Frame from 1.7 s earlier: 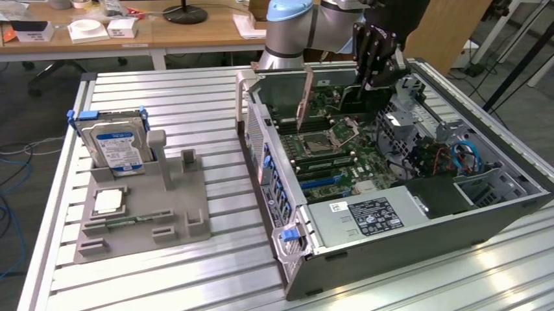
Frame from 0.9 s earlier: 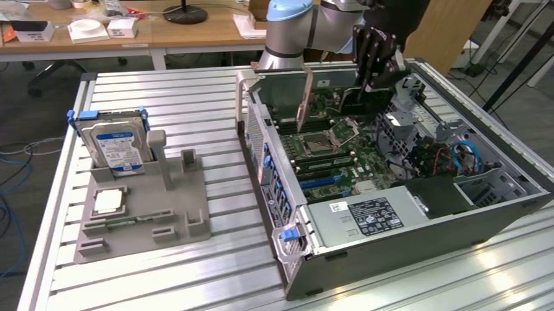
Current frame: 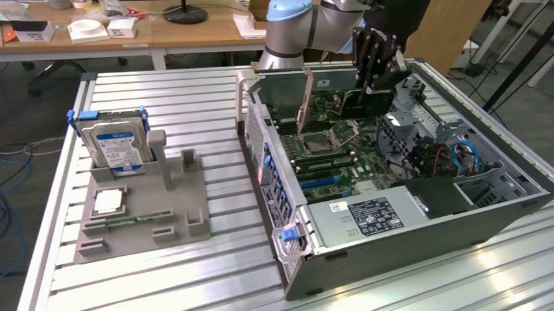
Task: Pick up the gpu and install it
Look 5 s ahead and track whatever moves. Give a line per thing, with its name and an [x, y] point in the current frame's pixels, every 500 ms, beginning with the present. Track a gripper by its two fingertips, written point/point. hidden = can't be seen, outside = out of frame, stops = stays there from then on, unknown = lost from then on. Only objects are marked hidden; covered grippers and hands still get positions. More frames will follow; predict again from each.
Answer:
graphics card with metal bracket: [346, 105] [346, 106] [346, 107] [345, 108] [345, 110] [344, 111] [344, 113] [344, 114] [344, 115] [343, 116] [343, 119]
gripper: [359, 96]/[363, 102] [359, 97]/[363, 103] [358, 98]/[362, 104] [357, 100]/[362, 106] [357, 102]/[361, 108] [356, 103]/[360, 110] [356, 105]/[360, 111] stops

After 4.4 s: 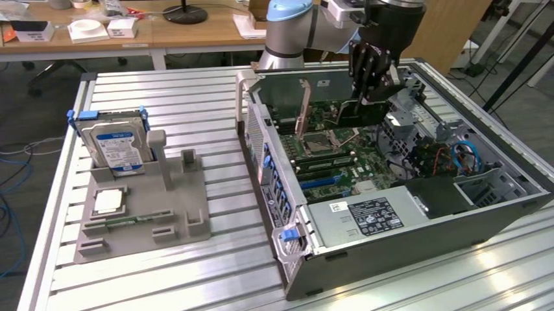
graphics card with metal bracket: [344, 115] [343, 118] [342, 122] [341, 125] [341, 129] [340, 133] [339, 136] [339, 140] [338, 143] [337, 146] [337, 148]
gripper: [355, 106]/[359, 112] [355, 108]/[359, 114] [355, 112]/[359, 118] [354, 117]/[358, 123] [353, 121]/[357, 127] [352, 126]/[356, 132] [352, 131]/[355, 137] [350, 135]/[354, 142] [349, 138]/[353, 144] stops

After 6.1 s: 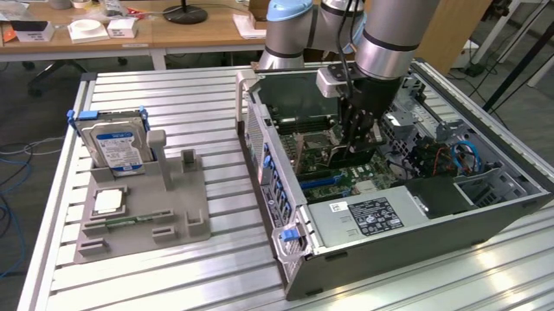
graphics card with metal bracket: [334, 156] [334, 156] [333, 158] [331, 161] [329, 163] [327, 166] [323, 169] [320, 171] stops
gripper: [345, 150]/[348, 157] [345, 150]/[348, 157] [344, 151]/[348, 157] [343, 153]/[347, 159] [340, 155]/[343, 162] [334, 159]/[338, 166] [331, 161]/[334, 168] [328, 163]/[331, 170] stops

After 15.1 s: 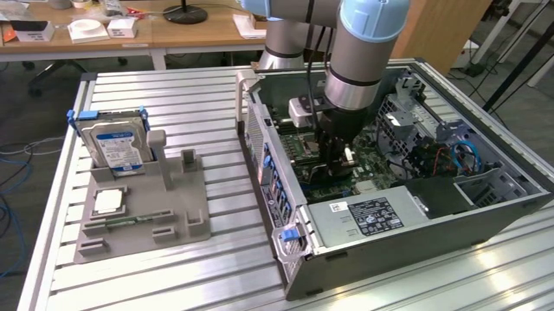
gripper: [323, 167]/[328, 178] [323, 162]/[330, 176] [325, 156]/[332, 170] [326, 156]/[332, 168] [327, 159]/[330, 165] [329, 162]/[329, 162] [329, 162]/[329, 162] [329, 162]/[329, 162] [329, 162]/[329, 162] [326, 161]/[326, 162] [320, 162]/[321, 162]

